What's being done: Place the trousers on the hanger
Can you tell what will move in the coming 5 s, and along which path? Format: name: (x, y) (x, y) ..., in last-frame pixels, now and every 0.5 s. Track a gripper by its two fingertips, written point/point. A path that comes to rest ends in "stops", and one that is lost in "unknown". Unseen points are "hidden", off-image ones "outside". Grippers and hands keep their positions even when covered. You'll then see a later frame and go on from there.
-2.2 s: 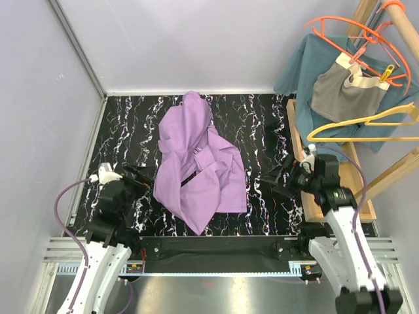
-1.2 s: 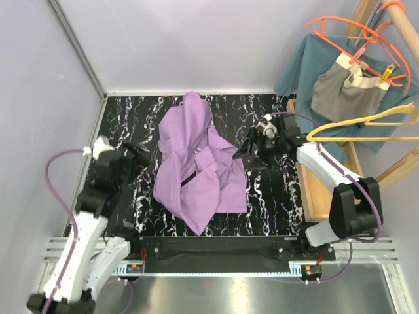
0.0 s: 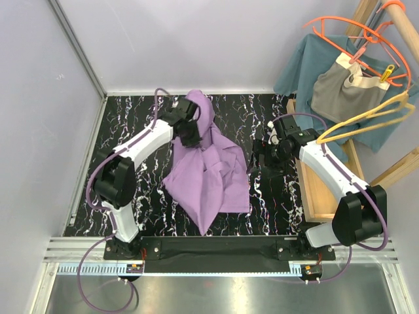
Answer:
purple trousers: (206, 167) (229, 186) (219, 192) (219, 192) (219, 192) (219, 192) (223, 195) (228, 199) (232, 203) (223, 189) (210, 165)
yellow hanger: (371, 120) (373, 120) (371, 117) (382, 125) (377, 120) (382, 124) (378, 121) (381, 123) (385, 126) (383, 122) (380, 117)
robot's left gripper: (201, 147)/(201, 147) (173, 174)/(182, 170) (160, 180)/(175, 173) (172, 171)/(185, 163) (173, 167)/(185, 160) (176, 160)/(188, 152) (176, 158)/(189, 150) (207, 144)/(222, 136) (220, 151)/(235, 146) (209, 146)/(209, 146) (122, 112)/(122, 112)
robot's right gripper: (248, 172)/(267, 177) (248, 175)/(268, 179) (236, 186)/(253, 188) (232, 183)/(250, 190) (238, 178)/(254, 191) (233, 181)/(242, 192) (247, 194)/(247, 194) (268, 220)/(268, 220) (270, 219)/(271, 219) (272, 207)/(273, 207) (262, 146)/(262, 146)

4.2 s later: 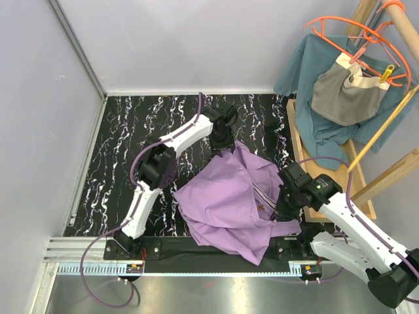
purple trousers: (233, 204) (216, 180) (212, 155) (213, 153) (228, 161) (222, 164) (212, 163) stops
orange hanger: (363, 46) (363, 46) (363, 46) (363, 46) (363, 46) (363, 46) (363, 44) (357, 42) (351, 41) stops
yellow hanger: (386, 127) (382, 119) (381, 121) (379, 121) (388, 127) (385, 123) (377, 112) (372, 99) (371, 94) stops
teal T-shirt: (340, 95) (340, 95) (340, 95) (340, 95) (340, 95) (340, 95) (343, 93) (346, 90) (343, 87) stops
robot's left gripper: (222, 155)/(231, 153) (186, 124)/(186, 124) (98, 121)/(98, 121) (90, 137)/(90, 137) (59, 148)/(59, 148) (134, 154)/(134, 154) (150, 146)/(150, 146) (157, 133)/(159, 132) (137, 140)/(153, 133) (131, 153)/(147, 145) (132, 190)/(147, 180)
robot's right gripper: (272, 219)/(273, 219) (269, 192)/(270, 192) (267, 117)/(268, 118) (297, 100)/(297, 100) (335, 98)/(335, 98) (276, 73)/(276, 74) (252, 82)/(252, 82) (259, 84)/(259, 84) (261, 87)/(275, 93) (250, 87)/(268, 95) (236, 103)/(253, 112)

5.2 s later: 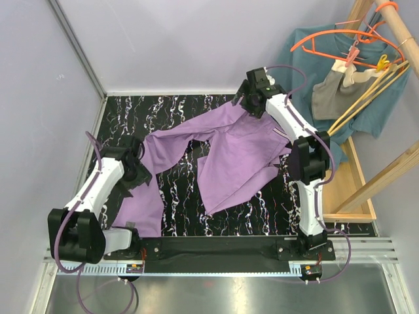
orange hanger: (351, 41) (351, 40) (349, 43) (330, 97) (318, 148) (318, 167) stops
grey underwear: (344, 92) (344, 89) (342, 89) (318, 110) (302, 128) (304, 132) stops
robot's left gripper: (132, 195)/(146, 184) (132, 201)/(144, 191) (126, 199)/(137, 189) (118, 192)/(129, 184) (124, 185)/(139, 175) (142, 180)/(157, 173) (146, 164)/(161, 156) (177, 139)/(190, 134) (236, 152)/(249, 149) (270, 177)/(284, 173) (284, 183)/(297, 178)
robot's right gripper: (235, 105)/(250, 115) (236, 112)/(243, 116) (252, 103)/(252, 103) (263, 72)/(264, 73) (240, 102)/(253, 108) (237, 98)/(257, 104) (228, 143)/(249, 145) (243, 196)/(256, 197) (263, 198)/(271, 194) (275, 189)/(284, 183) (279, 189)/(289, 185)

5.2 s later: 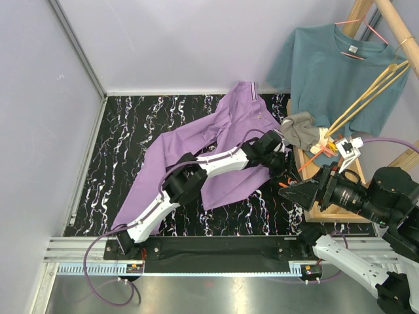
orange hanger: (318, 167) (315, 166) (307, 146) (299, 122) (297, 117) (296, 120) (297, 119) (301, 129) (297, 126) (297, 126) (298, 129)
grey underwear: (304, 132) (303, 132) (300, 127) (297, 119) (296, 118) (297, 119) (297, 117) (296, 123) (295, 121) (294, 122) (294, 125)
yellow hanger: (368, 97) (367, 96) (368, 95) (368, 95) (368, 95) (368, 93) (369, 92) (378, 94) stops
robot's left gripper: (290, 186)/(301, 182) (298, 186)/(299, 185) (280, 159)/(281, 159) (274, 133)/(274, 132) (271, 132)/(271, 132) (268, 134)/(268, 134) (274, 137)/(274, 137) (278, 144)/(278, 144) (273, 141)/(273, 141) (273, 145)/(273, 145) (258, 151)/(262, 143)
robot's right gripper: (279, 188)/(289, 184) (282, 185)/(291, 185) (270, 183)/(286, 183) (244, 169)/(259, 174) (270, 134)/(282, 147) (282, 134)/(293, 149) (289, 138)/(299, 153) (293, 136)/(306, 155) (292, 133)/(304, 152) (292, 134)/(296, 141) (295, 143)/(295, 144)

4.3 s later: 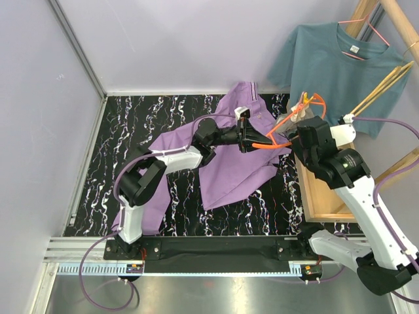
orange hanger: (296, 125) (297, 128) (299, 130) (298, 134) (296, 135) (290, 136) (278, 134) (252, 120) (266, 126) (272, 123) (270, 107)
grey underwear: (295, 121) (294, 124) (294, 127) (291, 132) (288, 136) (282, 142) (272, 150) (259, 151) (266, 156) (268, 155) (275, 139)
robot's left gripper: (272, 143)/(272, 142) (272, 150)/(272, 144) (227, 151)/(237, 148) (233, 153)/(251, 165) (261, 163)/(271, 185) (272, 165)/(273, 169) (263, 158)/(265, 162) (232, 138)/(235, 140) (242, 135)/(245, 137) (247, 133)/(250, 134) (225, 117)/(243, 122)
robot's right gripper: (290, 131)/(300, 147) (293, 138)/(293, 138) (298, 146)/(299, 146) (299, 153)/(299, 153) (294, 154)/(295, 154) (291, 157)/(291, 157) (281, 145)/(293, 164) (268, 135)/(284, 153) (260, 121)/(266, 135) (256, 116)/(259, 125) (254, 104)/(254, 104)

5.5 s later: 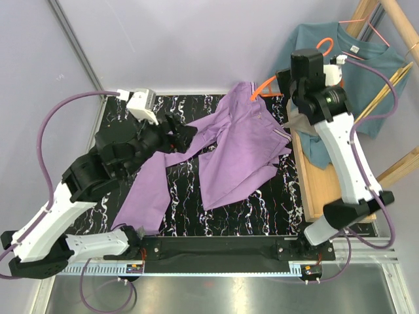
orange hanger: (302, 80) (334, 58) (353, 58) (355, 46) (352, 39) (352, 34) (350, 33) (341, 33) (341, 34) (344, 31) (345, 28)
grey underwear: (304, 118) (336, 100) (353, 108) (357, 102) (359, 96) (360, 94) (355, 90) (351, 85) (346, 83) (349, 81) (355, 80)
yellow hanger: (381, 94) (380, 92) (380, 95) (375, 89) (367, 87) (376, 90) (378, 90) (368, 71) (370, 69) (382, 71) (391, 69)
teal T-shirt: (338, 83) (338, 84) (338, 85) (337, 84) (335, 83) (333, 83) (329, 83) (321, 89) (319, 92) stops
robot's left gripper: (176, 125)/(197, 128) (165, 144)/(187, 146) (163, 143)/(185, 145) (167, 143)/(189, 144) (165, 141)/(187, 142) (164, 140)/(186, 140) (165, 141)/(186, 140) (165, 142)/(186, 141) stops
robot's right gripper: (279, 74)/(279, 74) (307, 53)/(307, 53) (333, 48)/(333, 48) (333, 32)/(333, 32) (331, 18)/(331, 18) (333, 10)/(333, 10) (331, 8)/(331, 8) (316, 15)/(316, 15) (315, 18)/(315, 18) (327, 13)/(327, 13) (328, 5)/(328, 5)

